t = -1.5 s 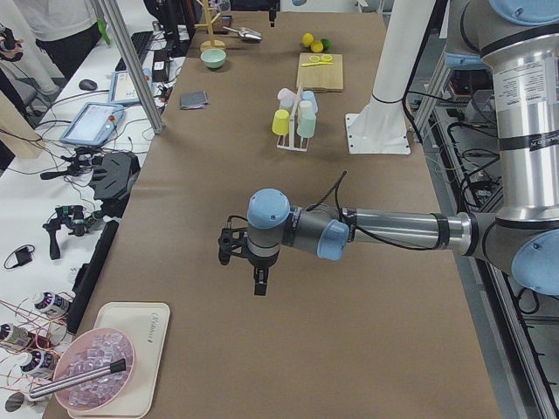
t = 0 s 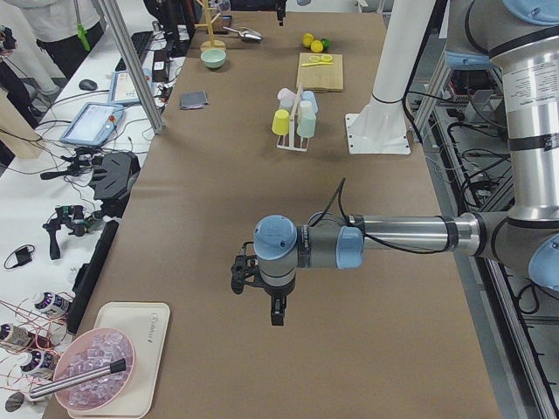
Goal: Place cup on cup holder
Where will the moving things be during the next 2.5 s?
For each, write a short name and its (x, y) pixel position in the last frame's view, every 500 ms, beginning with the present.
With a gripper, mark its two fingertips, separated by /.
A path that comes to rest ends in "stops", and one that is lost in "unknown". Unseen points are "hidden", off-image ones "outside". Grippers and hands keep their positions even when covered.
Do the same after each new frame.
robot's left gripper: (279, 320)/(282, 288) (271, 328)/(275, 296) (245, 317)/(252, 286) (234, 315)/(242, 284) (238, 318)/(245, 287) (241, 319)/(248, 287)

